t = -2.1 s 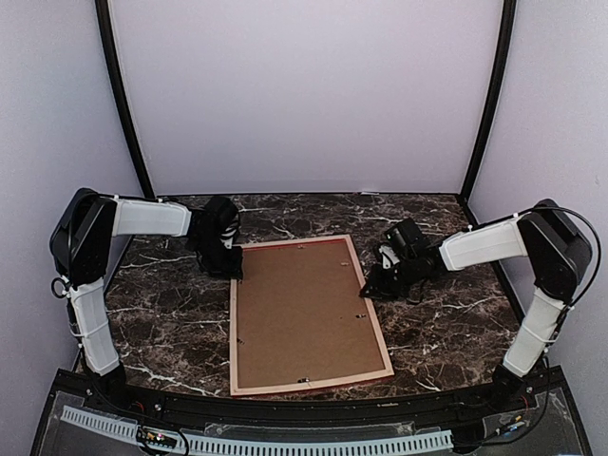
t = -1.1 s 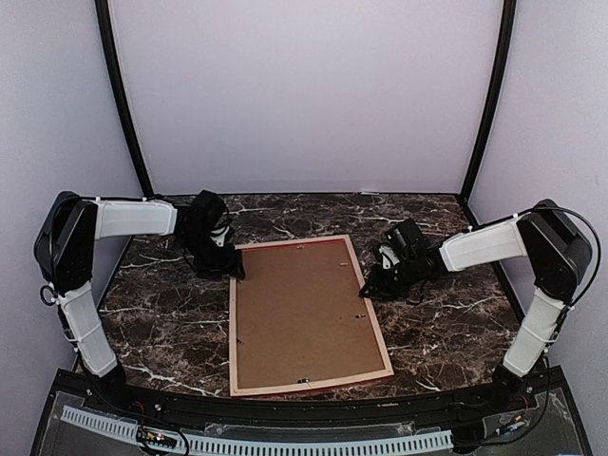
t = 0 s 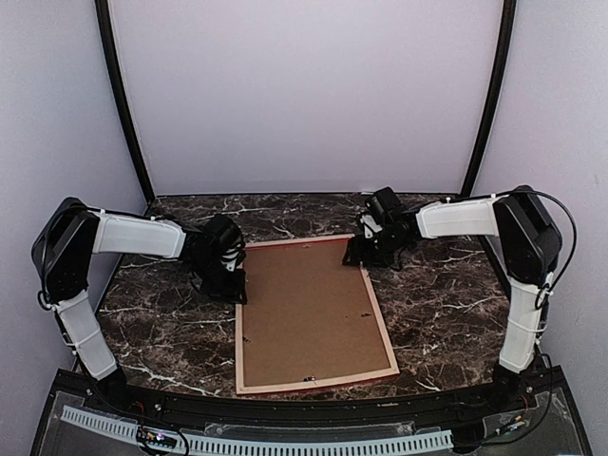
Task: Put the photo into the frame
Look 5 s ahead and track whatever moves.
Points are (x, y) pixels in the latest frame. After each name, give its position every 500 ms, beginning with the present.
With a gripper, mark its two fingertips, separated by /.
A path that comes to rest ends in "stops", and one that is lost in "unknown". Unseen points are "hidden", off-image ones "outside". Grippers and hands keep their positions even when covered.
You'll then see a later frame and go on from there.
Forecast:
robot's right gripper: (345, 262)/(365, 264) (349, 259)/(369, 259) (349, 261)/(368, 261) (355, 263)/(367, 261) (357, 261)/(372, 260) (357, 266)/(370, 263) (359, 264)/(366, 263) (352, 266)/(367, 264) (362, 286)/(383, 282) (365, 302)/(388, 297) (364, 309)/(385, 303)

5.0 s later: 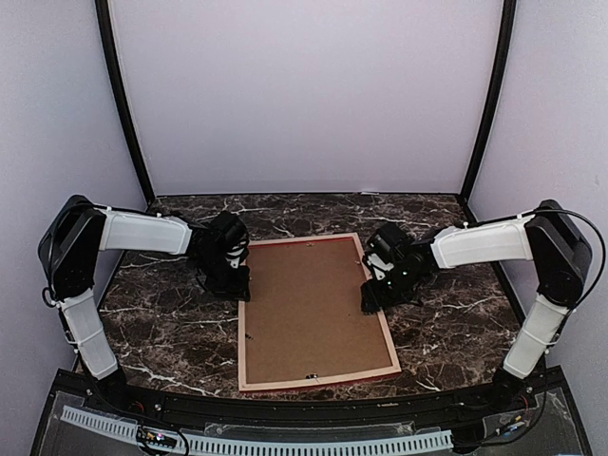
robot's left gripper: (238, 299)/(248, 299) (238, 299)/(248, 299) (238, 299)/(248, 299) (238, 299)/(248, 299) (239, 299)/(249, 299) (237, 298)/(251, 298) (229, 286)/(258, 286) (226, 261)/(256, 262) (222, 248)/(251, 253) (222, 242)/(247, 252) (232, 258)/(248, 266)
robot's right gripper: (364, 309)/(385, 303) (364, 311)/(384, 303) (368, 315)/(386, 308) (374, 314)/(384, 310) (378, 310)/(385, 307) (374, 302)/(388, 299) (376, 299)/(382, 297) (376, 292)/(381, 289) (358, 283)/(362, 280) (345, 278)/(357, 267) (368, 266)/(384, 260)

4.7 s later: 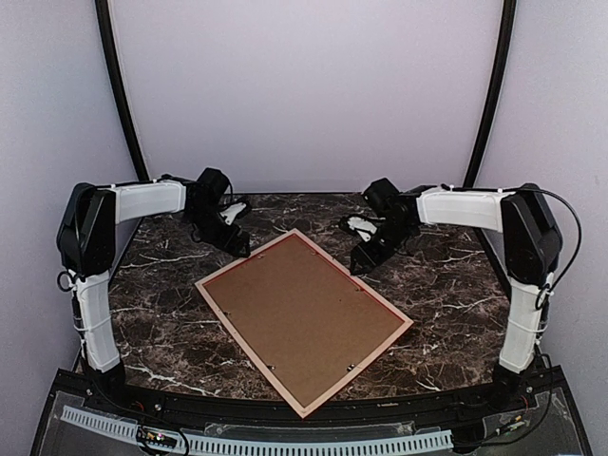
red picture frame with photo: (302, 316) (304, 315) (307, 307) (310, 302) (321, 312) stops
robot's left gripper: (226, 246)/(248, 256) (234, 261)/(246, 266) (231, 268)/(237, 269) (222, 295)/(228, 295) (210, 318)/(235, 316) (214, 290)/(244, 291) (222, 287)/(250, 290) (226, 298)/(249, 302) (229, 302)/(243, 304) (229, 304)/(240, 306) (226, 305)/(246, 309)
robot's right gripper: (353, 273)/(366, 263) (374, 278)/(390, 271) (385, 292)/(405, 290) (387, 298)/(409, 298) (396, 298)/(412, 297) (404, 295)/(409, 294) stops

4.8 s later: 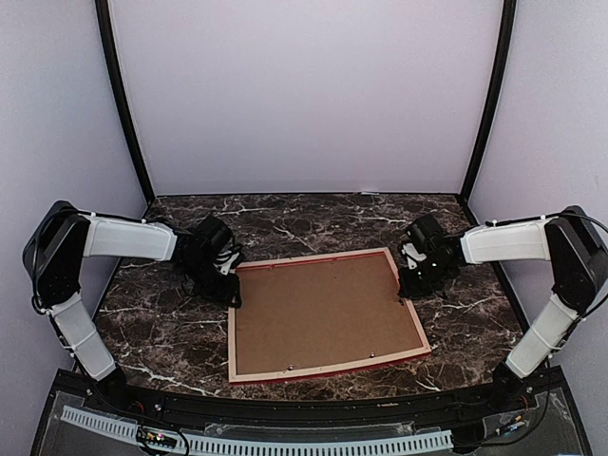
robot's left gripper: (229, 304)/(240, 306) (223, 309)/(244, 313) (229, 321)/(239, 322) (229, 320)/(238, 320) (230, 315)/(238, 316) (230, 315)/(238, 315) (230, 315)/(238, 315) (229, 315)/(236, 315) (228, 315)/(236, 315) (227, 314)/(236, 315) (223, 307)/(239, 306)
robot's right gripper: (401, 294)/(406, 293) (401, 294)/(406, 293) (397, 295)/(408, 294) (394, 299)/(410, 297) (400, 308)/(416, 306) (402, 310)/(414, 308) (404, 309)/(412, 308) (401, 307)/(410, 305) (399, 307)/(410, 304) (398, 306)/(411, 303) (401, 312)/(419, 312)

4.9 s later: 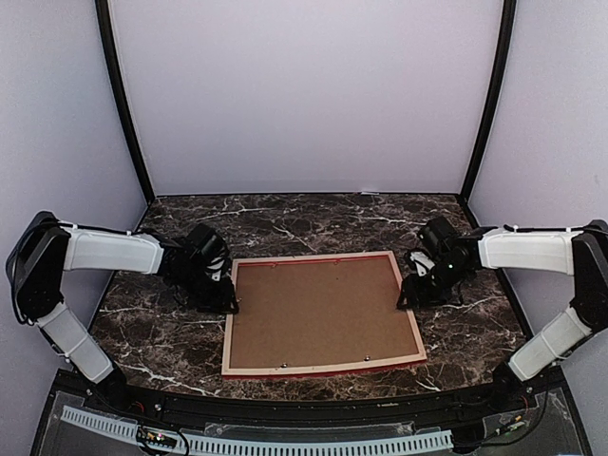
red picture frame with photo: (318, 313) (314, 304) (310, 294) (306, 291) (303, 291) (301, 292) (299, 292) (296, 287) (287, 280) (276, 272) (264, 268)
robot's left gripper: (224, 311)/(238, 310) (216, 299)/(242, 297) (242, 290)/(267, 298) (277, 300)/(305, 323) (288, 302)/(315, 336) (296, 308)/(317, 350) (289, 319)/(300, 352) (289, 322)/(293, 335) (290, 309)/(294, 321) (292, 255)/(300, 267) (254, 223)/(263, 227)
robot's right gripper: (399, 306)/(417, 305) (405, 322)/(416, 322) (395, 305)/(401, 305) (390, 292)/(396, 292) (391, 287)/(397, 287) (390, 287)/(396, 288) (390, 285)/(396, 285) (387, 281)/(396, 281) (380, 236)/(398, 238) (410, 181)/(429, 187) (410, 192)/(427, 199)

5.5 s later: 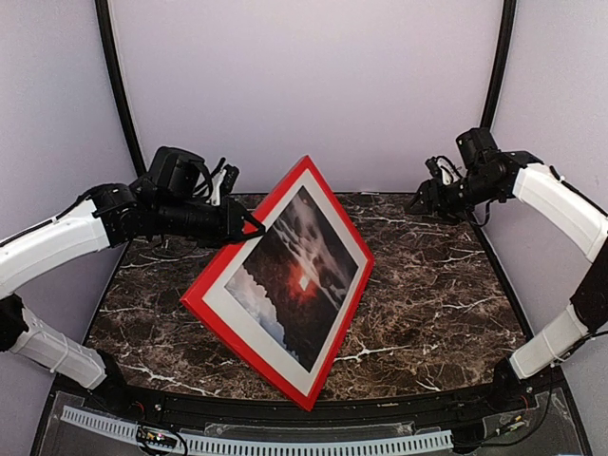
red picture frame with photo: (291, 279) (292, 279) (297, 279) (305, 295) (307, 302) stops
robot's left gripper: (256, 232)/(263, 229) (246, 244)/(251, 239) (246, 253)/(250, 248) (250, 296)/(261, 283) (247, 307)/(263, 290) (219, 290)/(245, 278) (171, 246)/(207, 244) (117, 207)/(155, 203) (116, 218)/(155, 219) (121, 221)/(160, 224) (123, 224)/(161, 227)
robot's right gripper: (407, 211)/(423, 218) (402, 233)/(418, 240) (399, 249)/(415, 256) (397, 252)/(414, 259) (397, 255)/(413, 262) (397, 255)/(414, 262) (404, 237)/(435, 239) (428, 197)/(462, 200) (433, 202)/(468, 203) stops

